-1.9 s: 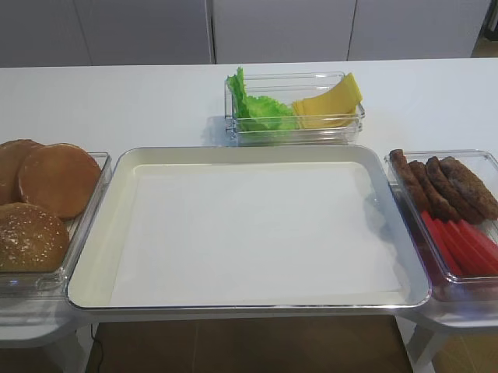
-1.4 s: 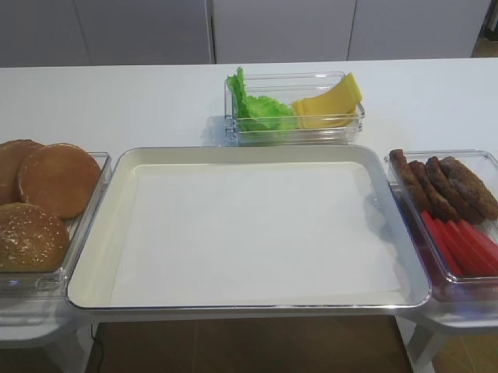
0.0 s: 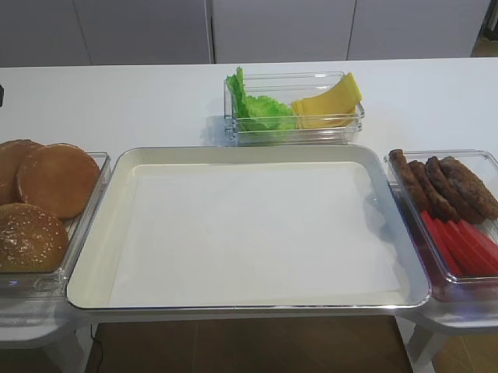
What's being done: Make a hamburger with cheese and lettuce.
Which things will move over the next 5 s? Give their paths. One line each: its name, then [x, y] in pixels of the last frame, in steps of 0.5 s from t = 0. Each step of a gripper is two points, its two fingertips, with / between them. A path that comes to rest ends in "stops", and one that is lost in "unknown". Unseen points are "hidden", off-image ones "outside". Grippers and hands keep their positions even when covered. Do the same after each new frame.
bottom bun half: [17, 176] [17, 176] [17, 176] [17, 176] [17, 176] [17, 176] [15, 175] [17, 172] [10, 117] [21, 61] [93, 74]
black gripper: [2, 106]/[0, 97] outside outside [10, 145]/[0, 147] [15, 158]/[0, 161] [15, 160]/[0, 163] [14, 159]/[5, 161] [16, 155]/[7, 157] [6, 127]/[0, 131] [16, 28]/[9, 27] [85, 55]/[77, 51]

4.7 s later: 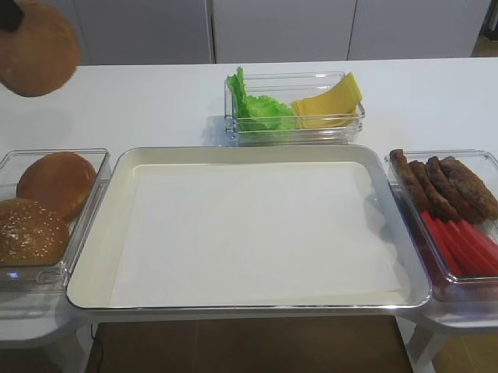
bottom bun half: [36, 49] [137, 95] [223, 179] [238, 189] [235, 184] [236, 196] [236, 201] [237, 206] [240, 214] [244, 224] [246, 227]
black gripper: [16, 28]/[9, 27] [138, 78]/[130, 72] [235, 168]/[225, 156] [259, 187]/[247, 175] [259, 185]/[246, 172] [262, 199]/[248, 186] [264, 206]/[250, 191] [270, 217]/[252, 196] [279, 232]/[245, 200] [294, 251]/[244, 209] [289, 220]/[241, 190]

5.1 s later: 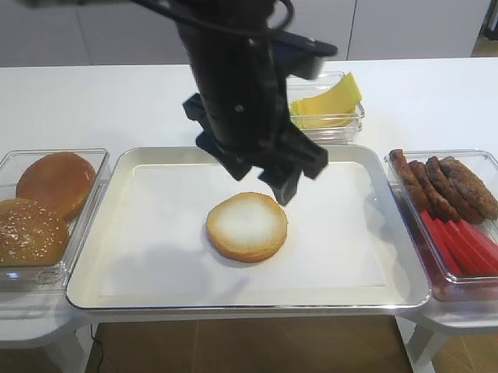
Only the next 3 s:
black gripper: [283, 204]/[238, 179] [161, 112]/[119, 103] [12, 103]/[0, 95] outside outside outside outside

